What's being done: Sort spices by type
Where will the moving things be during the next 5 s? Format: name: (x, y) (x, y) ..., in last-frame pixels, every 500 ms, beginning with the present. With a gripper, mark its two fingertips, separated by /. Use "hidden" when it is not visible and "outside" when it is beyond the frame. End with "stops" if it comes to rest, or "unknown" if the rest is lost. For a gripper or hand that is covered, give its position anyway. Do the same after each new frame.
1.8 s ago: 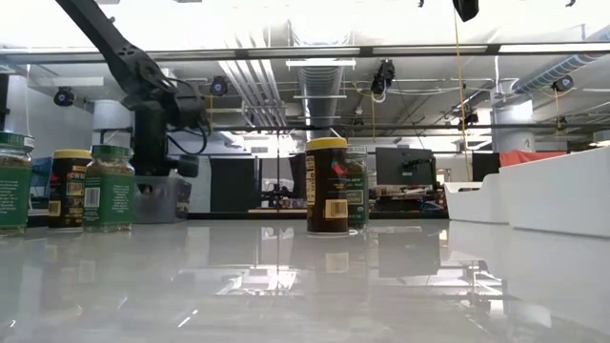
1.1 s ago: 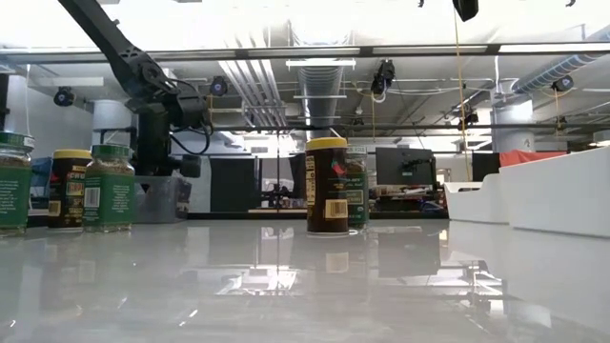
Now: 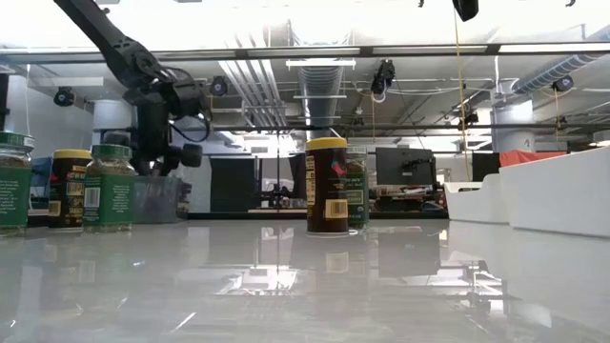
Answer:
robot's left gripper: (150, 181)/(163, 182) (150, 161)/(163, 161) (184, 123)/(196, 119) (209, 62)/(216, 49) (70, 37)/(91, 1) outside outside outside outside outside outside

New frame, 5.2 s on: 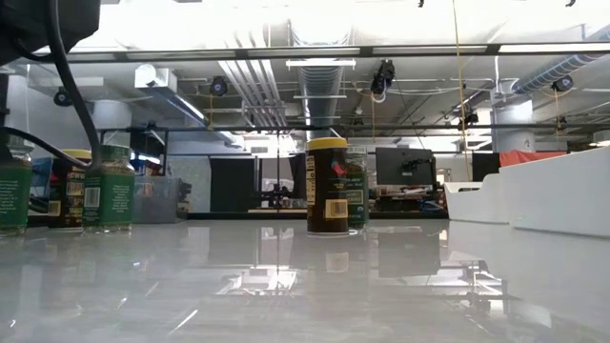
orange-brown seasoning packet: hidden hidden hidden hidden hidden (106, 61) (122, 109) (129, 139) (134, 160) (134, 172) (134, 177)
robot's left gripper: outside outside outside outside (12, 25)/(15, 24) (123, 82)/(125, 81) (127, 127)/(129, 127) (131, 153)/(134, 153) (135, 171)/(138, 171) (132, 180)/(135, 180) (135, 185)/(137, 186)

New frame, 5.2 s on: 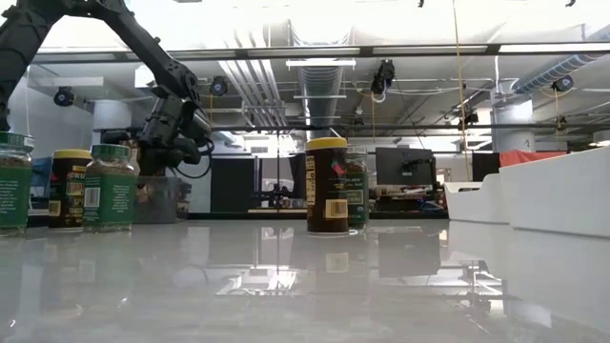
robot's left gripper: (135, 185)/(137, 186) (134, 185)/(136, 185) (130, 184)/(138, 185) (127, 176)/(135, 177) (140, 170)/(148, 171) (137, 171)/(146, 172) (139, 165)/(147, 167) (140, 165)/(142, 165) (140, 164)/(145, 165) (142, 152)/(156, 154) (208, 108)/(221, 104)

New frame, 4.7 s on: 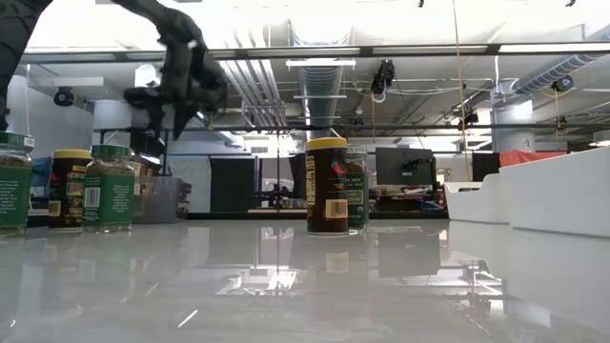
robot's left gripper: (159, 137)/(175, 138) (259, 85)/(269, 78) (302, 47)/(312, 34) (332, 6)/outside outside (314, 6)/outside stops
robot's right gripper: outside (417, 11)/(420, 23) (514, 27)/(510, 47) outside outside outside outside outside outside outside outside

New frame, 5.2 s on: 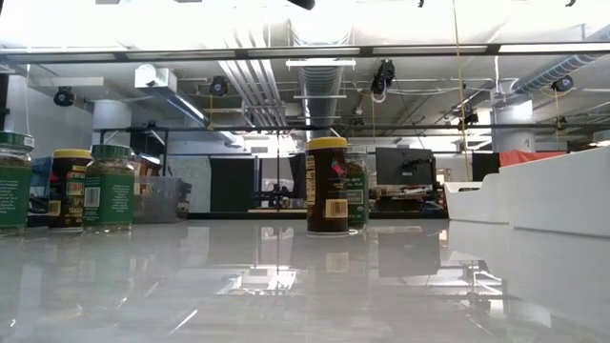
robot's left gripper: (313, 5)/outside outside outside outside outside outside outside outside outside outside outside
robot's right gripper: outside outside outside (578, 203)/(561, 205) (534, 174)/(504, 182) (415, 27)/(402, 67) outside outside outside/(515, 33) (510, 80)/(462, 88) (502, 133)/(488, 139)

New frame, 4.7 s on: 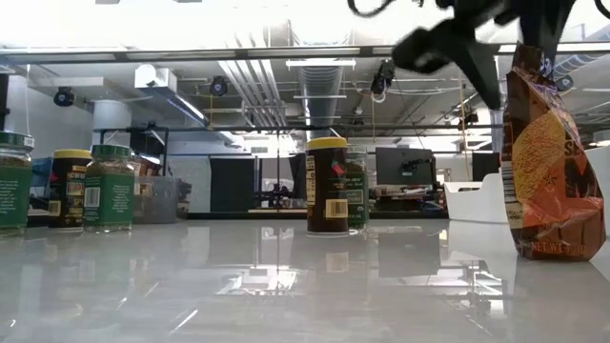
orange taco seasoning mix packet: (549, 162) (549, 162) (550, 161) (553, 157) (559, 154) (563, 152) (568, 150) stops
robot's left gripper: outside outside outside outside outside outside outside outside outside (395, 16)/outside (461, 56)/outside
robot's right gripper: (536, 86)/(499, 102) (509, 157)/(503, 160) (529, 168)/(528, 168) (582, 153)/(581, 154) (600, 128)/(599, 129) (590, 117)/(589, 118) (593, 61)/(593, 62) outside outside outside outside

